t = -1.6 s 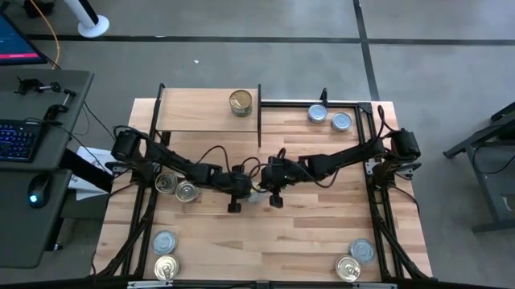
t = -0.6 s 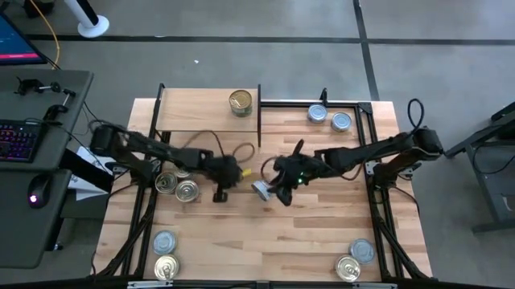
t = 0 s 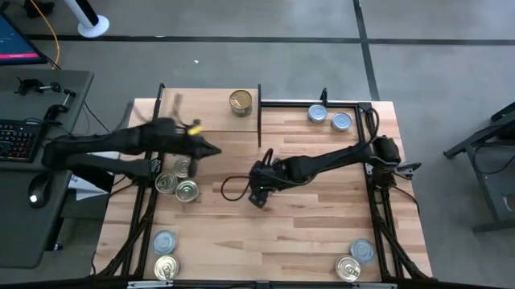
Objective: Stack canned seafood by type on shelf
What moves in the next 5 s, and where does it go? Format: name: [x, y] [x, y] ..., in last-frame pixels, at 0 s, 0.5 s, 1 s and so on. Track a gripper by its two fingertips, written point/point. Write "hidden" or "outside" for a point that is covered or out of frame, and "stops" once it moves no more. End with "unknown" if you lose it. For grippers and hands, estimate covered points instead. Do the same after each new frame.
flat can with pale blue lid: hidden hidden hidden [215, 156] [208, 138] [212, 141] [213, 146] [213, 148] [204, 130] [182, 110] [175, 108]
robot's left gripper: [221, 151]/[221, 151] [186, 140]/[186, 140] [172, 136]/[172, 136] [169, 127]/[169, 127] [187, 125]/[187, 125] [192, 132]/[192, 138] [202, 132]/[203, 148] [210, 137]/[209, 153] [202, 130]/[204, 136] [180, 113]/[182, 111] [165, 114]/[165, 110]
robot's right gripper: [254, 191]/[262, 180] [258, 194]/[267, 185] [256, 192]/[260, 188] [217, 158]/[219, 153] [213, 138]/[215, 133] [219, 147]/[220, 142] [220, 147]/[221, 141] [221, 155]/[220, 148] [228, 141]/[231, 125] [240, 121]/[247, 106] [241, 121]/[247, 106]

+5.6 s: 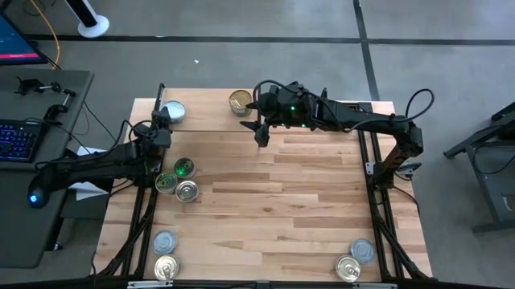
flat can with pale blue lid: [173, 112] [176, 112] [179, 112] [184, 112] hidden hidden hidden hidden hidden [173, 107] [170, 109]
robot's left gripper: [166, 116]/[166, 107] [158, 114]/[157, 105] [166, 115]/[168, 106] [189, 116]/[192, 113] [199, 110]/[199, 110] [208, 112]/[208, 112] [198, 112]/[198, 112] [185, 110]/[185, 110] [191, 97]/[191, 97] [187, 99]/[187, 99] [183, 99]/[183, 99]

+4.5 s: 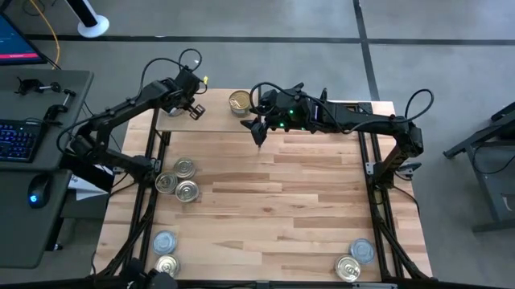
robot's left gripper: [187, 99]/[187, 99] [183, 99]/[183, 99] [202, 123]/[202, 123] [185, 197]/[185, 197] [175, 213]/[175, 213] [190, 187]/[190, 187] [188, 187]/[188, 187] [183, 177]/[183, 177] [185, 174]/[185, 174] [189, 169]/[189, 169] [196, 158]/[196, 158]
robot's right gripper: [241, 122]/[250, 112] [241, 122]/[250, 112] [252, 125]/[260, 114] [266, 138]/[272, 126] [280, 156]/[285, 145] [294, 161]/[300, 155] [330, 239]/[338, 232] [349, 243]/[362, 237] [329, 224]/[339, 219] [304, 205]/[314, 202] [266, 114]/[266, 113]

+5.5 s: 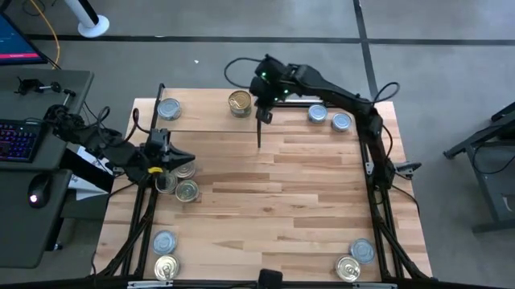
tall can with gold lid: [240, 104] [240, 104] [234, 104] [222, 104] [213, 104] [209, 104] [205, 104] stops
robot's left gripper: [196, 157]/[196, 157] [197, 149]/[197, 149] [201, 152]/[201, 152] [201, 151]/[201, 151] [201, 151]/[201, 151] [201, 151]/[201, 151] [201, 151]/[201, 151] [202, 158]/[202, 158] [202, 162]/[202, 162] [203, 183]/[203, 183] [185, 191]/[185, 191]
robot's right gripper: [255, 106]/[255, 106] [254, 101]/[254, 101] [250, 107]/[250, 107] [233, 107]/[233, 107] [223, 112]/[223, 112] [226, 106]/[226, 106] [217, 106]/[217, 106] [225, 105]/[225, 105] [265, 148]/[265, 148] [296, 185]/[296, 185] [303, 194]/[303, 194]

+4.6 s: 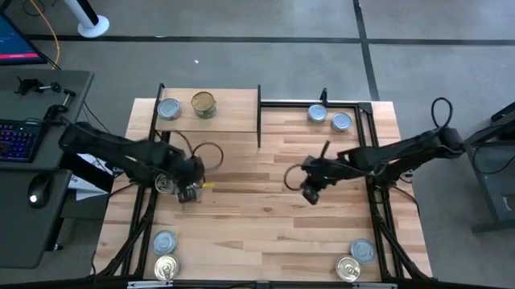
silver pull-tab can with blue label: [187, 191] hidden hidden [253, 190] [262, 194] [262, 195] [249, 193] [248, 193] [247, 193] [245, 193] [241, 194]
robot's left gripper: [191, 182]/[191, 182] [185, 192]/[185, 192] [199, 190]/[199, 190] [247, 193]/[247, 193] [254, 190]/[254, 190] [253, 189]/[253, 189] [248, 191]/[248, 191] [235, 188]/[235, 188] [236, 192]/[236, 192] stops
robot's right gripper: [300, 186]/[300, 186] [303, 195]/[303, 195] [294, 194]/[294, 194] [291, 188]/[291, 188] [288, 198]/[288, 198] [273, 197]/[273, 197] [268, 189]/[268, 189] [265, 191]/[265, 191] [262, 193]/[262, 193] [255, 191]/[255, 191] [242, 186]/[242, 186]

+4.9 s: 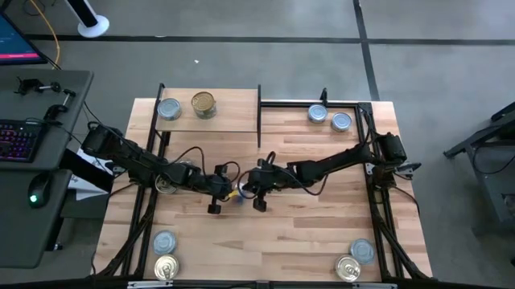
silver pull-tab can with blue label: [241, 193] [240, 195] [239, 197] hidden hidden hidden hidden [232, 107] stops
robot's left gripper: [234, 193]/[234, 193] [225, 187]/[225, 187] [215, 180]/[215, 180] [207, 167]/[207, 167] [204, 162]/[204, 162] [202, 161]/[202, 161] [200, 161]/[200, 161] [200, 161]/[200, 161] [201, 161]/[201, 161] [205, 166]/[205, 166] [217, 165]/[217, 165]
robot's right gripper: [243, 188]/[243, 188] [243, 182]/[243, 181] [244, 198]/[236, 184] [244, 202]/[232, 191] [244, 201]/[236, 193] [236, 167]/[233, 158] [233, 111]/[233, 103] [233, 115]/[233, 104] [234, 126]/[234, 114] [246, 177]/[245, 169] [290, 198]/[291, 198]

